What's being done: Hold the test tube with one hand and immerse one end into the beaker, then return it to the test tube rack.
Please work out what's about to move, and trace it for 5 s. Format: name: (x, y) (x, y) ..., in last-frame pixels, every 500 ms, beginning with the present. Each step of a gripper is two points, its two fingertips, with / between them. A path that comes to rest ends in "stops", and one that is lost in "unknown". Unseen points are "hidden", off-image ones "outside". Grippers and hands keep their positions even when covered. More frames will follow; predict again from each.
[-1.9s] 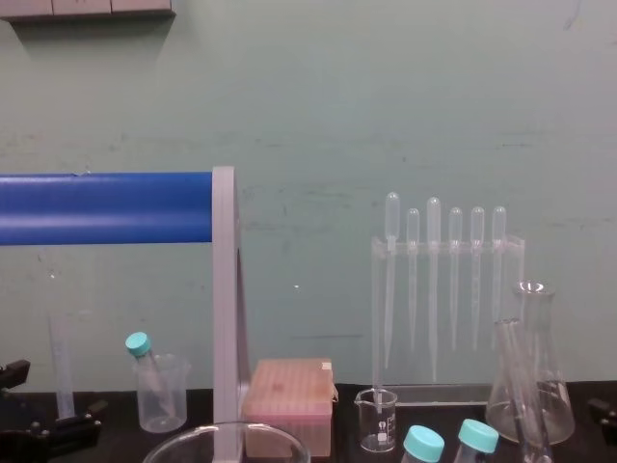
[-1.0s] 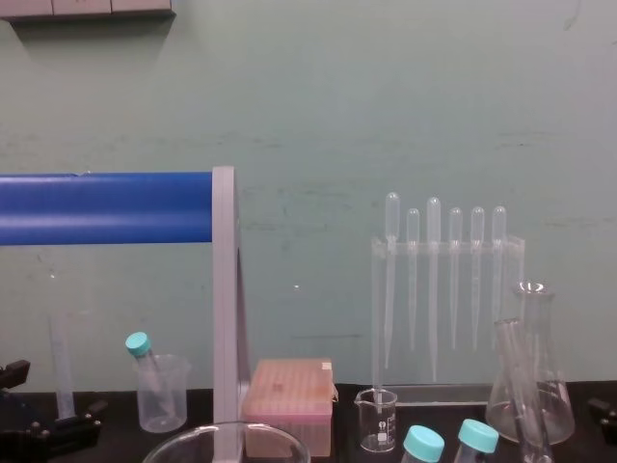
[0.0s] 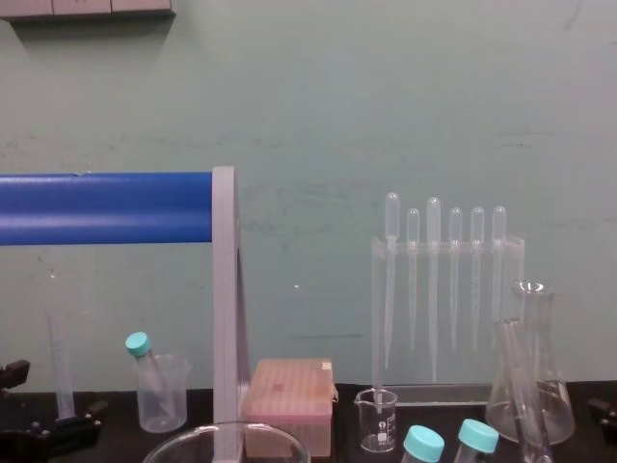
right black gripper: (591, 407)/(615, 381) (578, 282)/(615, 257) (544, 221)/(590, 195) (496, 266)/(541, 236) (475, 324)/(519, 292) (462, 368)/(506, 331) (461, 379)/(507, 340) (463, 380)/(510, 342) (463, 379)/(509, 341) (470, 371)/(498, 347) (478, 366)/(493, 351)

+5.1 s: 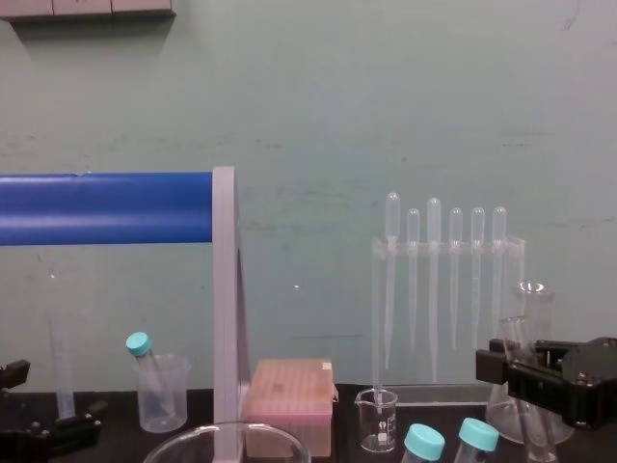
glass test tube: (536, 432) (537, 424) (543, 353) (528, 312) (523, 312) (523, 313) (514, 303) (504, 289) (468, 262) (348, 228) (255, 258)
right black gripper: (480, 365)/(493, 352) (482, 353)/(495, 342) (496, 261)/(510, 253) (491, 216)/(506, 210) (486, 218)/(502, 212) (485, 220)/(501, 214) (479, 210)/(495, 204) (471, 197)/(487, 192) (438, 169)/(453, 164) (316, 119)/(331, 115) (212, 132)/(227, 128)

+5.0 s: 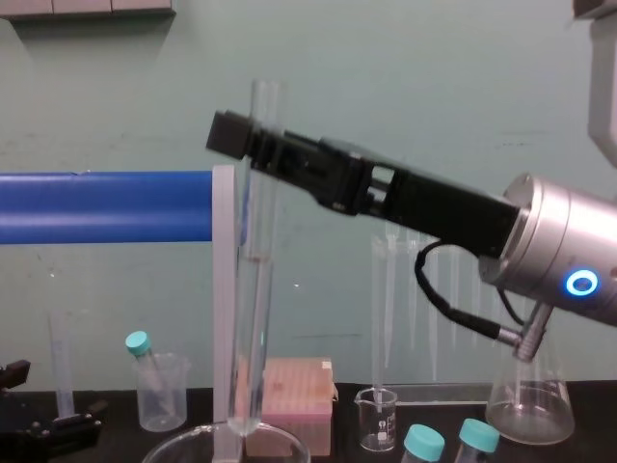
glass test tube: (255, 258) (223, 333) (214, 374) (217, 412) (221, 422) stops
right black gripper: (212, 132)/(227, 128) (170, 220)/(184, 212) (153, 269)/(168, 258) (152, 314)/(166, 300) (157, 326)/(171, 312) stops

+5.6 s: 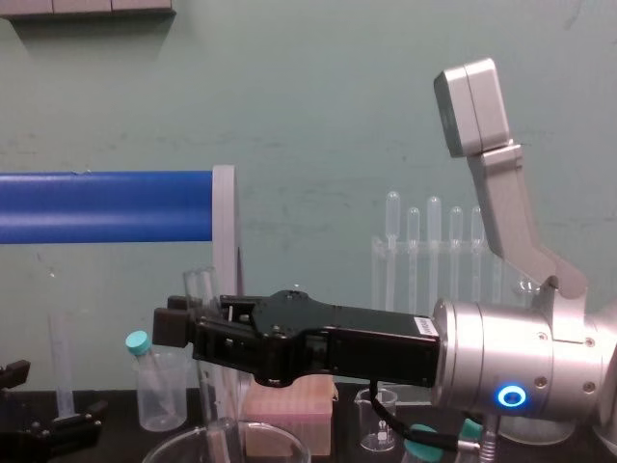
glass test tube: (222, 422) (222, 422) (222, 422) (222, 422) (222, 422) (222, 422) (222, 422) (222, 422) (222, 422) (235, 346) (252, 250)
right black gripper: (157, 326)/(171, 312) (157, 326)/(171, 312) (157, 326)/(171, 312) (157, 326)/(171, 312) (157, 326)/(171, 312) (157, 326)/(171, 312) (157, 326)/(171, 312) (157, 326)/(171, 312) (157, 326)/(171, 312) (185, 237)/(198, 228) (219, 125)/(233, 123)

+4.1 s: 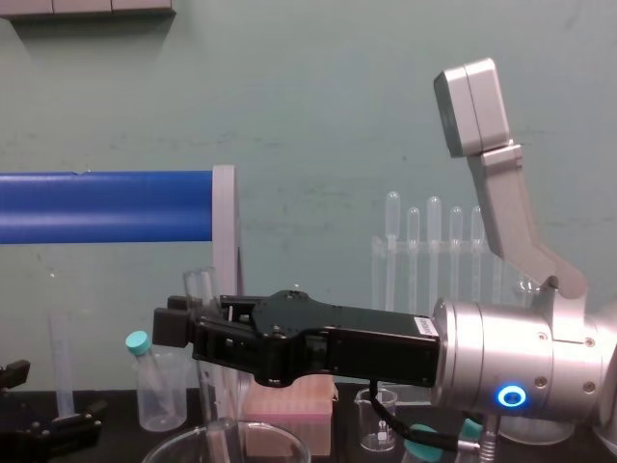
glass test tube: (222, 422) (238, 327) (284, 243) (445, 210) (558, 224) (587, 300) (567, 340) (551, 378) (542, 408) (538, 429) (539, 433)
right black gripper: (157, 326)/(171, 312) (191, 215)/(205, 207) (251, 120)/(265, 118) (412, 95)/(426, 94) (520, 114)/(534, 113) (537, 191)/(551, 187) (515, 241)/(527, 234) (498, 288)/(509, 279) (490, 327)/(501, 317) (485, 353)/(496, 342) (481, 353)/(497, 338)

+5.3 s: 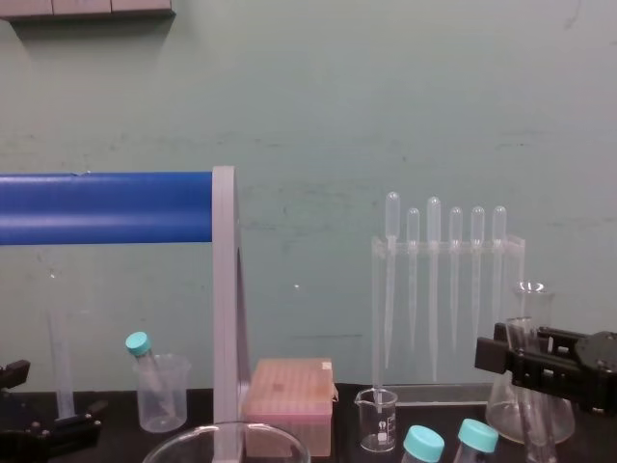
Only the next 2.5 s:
right black gripper: (479, 353)/(497, 336) (482, 315)/(513, 291) (494, 237)/(538, 212) (552, 263)/(613, 243) (544, 370)/(603, 353) (542, 366)/(604, 349)

